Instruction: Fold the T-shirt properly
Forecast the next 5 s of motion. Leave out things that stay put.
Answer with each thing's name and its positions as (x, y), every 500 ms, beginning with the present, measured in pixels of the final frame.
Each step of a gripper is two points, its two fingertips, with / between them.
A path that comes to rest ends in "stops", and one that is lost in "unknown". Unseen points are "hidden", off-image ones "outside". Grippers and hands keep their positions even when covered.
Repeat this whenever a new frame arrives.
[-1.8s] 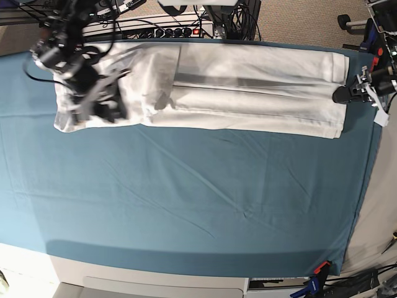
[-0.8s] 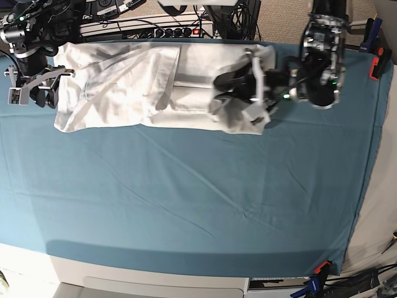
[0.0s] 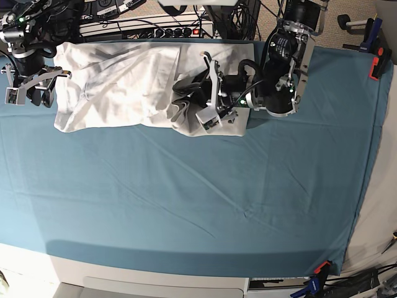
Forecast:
robot's left gripper: (179, 95)/(178, 92) (176, 102)/(169, 88) (208, 126)/(207, 125) (222, 104)/(222, 104) (204, 88)/(204, 88) (178, 60)/(178, 59) (228, 86)/(228, 85) (217, 69)/(217, 69) (182, 39)/(182, 39) (194, 59)/(194, 58) (202, 71)/(193, 54)
robot's right gripper: (54, 99)/(44, 98) (54, 100)/(44, 98) (54, 100)/(44, 99) (55, 101)/(45, 100) (54, 101)/(44, 100) (54, 101)/(45, 100) (54, 101)/(45, 100) (54, 101)/(45, 100) (54, 101)/(45, 100) (48, 95)/(30, 92) (56, 95)/(47, 88)

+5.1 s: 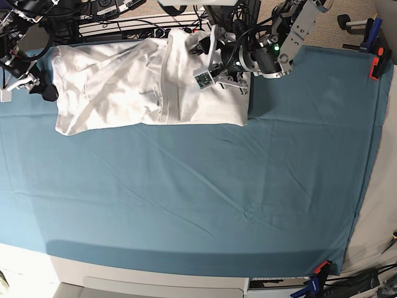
white T-shirt: (155, 82) (156, 82) (157, 82) (158, 83) (181, 82) (198, 82) (205, 81) stops
robot's left gripper: (202, 71)/(193, 54) (202, 72)/(193, 55) (202, 72)/(193, 56) (216, 84)/(205, 69) (266, 110)/(252, 97) (288, 121)/(274, 109) stops
robot's right gripper: (60, 93)/(53, 87) (83, 98)/(79, 94) (85, 97)/(83, 95) (87, 106)/(86, 106) (134, 82)/(132, 83) (194, 76)/(193, 78) (237, 89)/(235, 90) (244, 92)/(242, 93) (254, 88)/(252, 90) (268, 78)/(260, 89) (249, 108)/(239, 121)

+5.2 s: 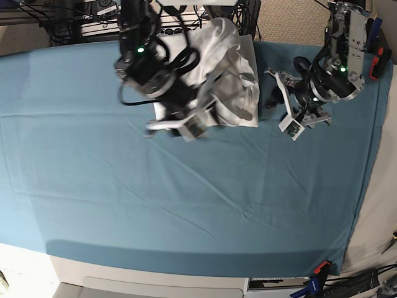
robot's left gripper: (279, 121)/(264, 109) (233, 79)/(228, 61) (213, 48)/(213, 47) (191, 55)/(190, 55) (208, 67)/(208, 66) (228, 73)/(228, 72) (229, 73)/(229, 72) (229, 73)/(229, 72) (229, 73)/(229, 72) (250, 88)/(242, 79) (268, 73)/(254, 60)
robot's right gripper: (215, 122)/(202, 132) (160, 127)/(150, 131) (174, 113)/(173, 113) (191, 99)/(191, 99) (189, 108)/(188, 108) (165, 114)/(165, 114) (153, 136)/(153, 136) (145, 124)/(133, 124) (168, 126)/(159, 125) (171, 125)/(166, 125) (171, 125)/(166, 124)

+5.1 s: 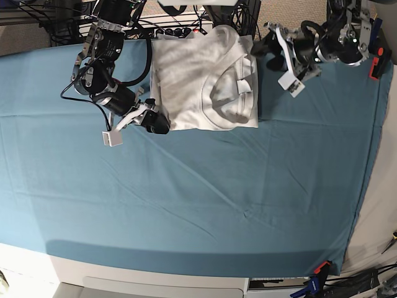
robot's left gripper: (268, 67)/(254, 55) (264, 61)/(250, 51) (242, 54)/(229, 42) (251, 59)/(237, 48) (277, 67)/(261, 58) (261, 57)/(246, 45) (264, 60)/(246, 48) (249, 57)/(232, 44) (244, 55)/(241, 53) (250, 64)/(246, 62) (256, 95)/(252, 93)
robot's right gripper: (171, 125)/(166, 124) (171, 125)/(166, 124) (171, 125)/(166, 125) (171, 125)/(166, 124) (171, 125)/(166, 124) (171, 125)/(166, 124) (171, 125)/(166, 124) (171, 125)/(166, 124) (170, 123)/(167, 123) (172, 111)/(170, 111) (170, 90)/(167, 90)

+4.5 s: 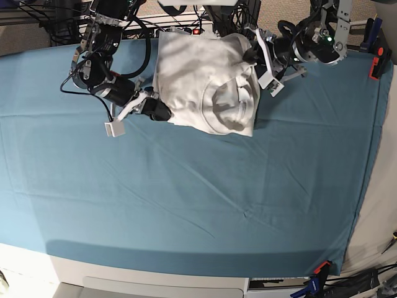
white T-shirt: (208, 81) (206, 83) (204, 85) (202, 86) (200, 87) (200, 87) (200, 87) (201, 88) stops
robot's left gripper: (250, 64)/(246, 62) (256, 95)/(252, 93) (255, 116)/(252, 114) (234, 116)/(230, 113) (228, 125)/(225, 122) (227, 125)/(224, 122) (227, 125)/(224, 121) (229, 132)/(223, 126) (256, 155)/(248, 150) (230, 126)/(230, 126) (228, 117)/(228, 117)
robot's right gripper: (172, 111)/(170, 111) (170, 90)/(167, 90) (172, 64)/(170, 64) (177, 59)/(175, 60) (180, 50)/(178, 51) (178, 52)/(176, 52) (180, 52)/(174, 54) (142, 68)/(134, 71) (158, 69)/(151, 72) (185, 73)/(185, 74) (180, 76)/(180, 76)

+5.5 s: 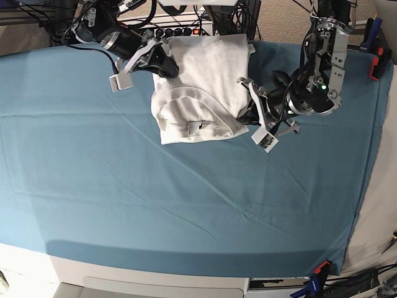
robot's left gripper: (240, 122)/(240, 122) (244, 116)/(243, 115) (237, 120)/(236, 119) (225, 123)/(225, 122) (233, 120)/(233, 120) (233, 120)/(233, 120) (235, 131)/(234, 131) (258, 152)/(257, 152) (317, 135)/(316, 135) (321, 55)/(321, 55) outside
robot's right gripper: (177, 68)/(177, 68) (177, 67)/(177, 67) (177, 67)/(177, 67) (177, 66)/(177, 66) (177, 64)/(177, 64) (158, 65)/(158, 65) (145, 64)/(145, 64) (138, 64)/(138, 64) (85, 57)/(84, 57) (87, 36)/(86, 36) (82, 22)/(82, 23)

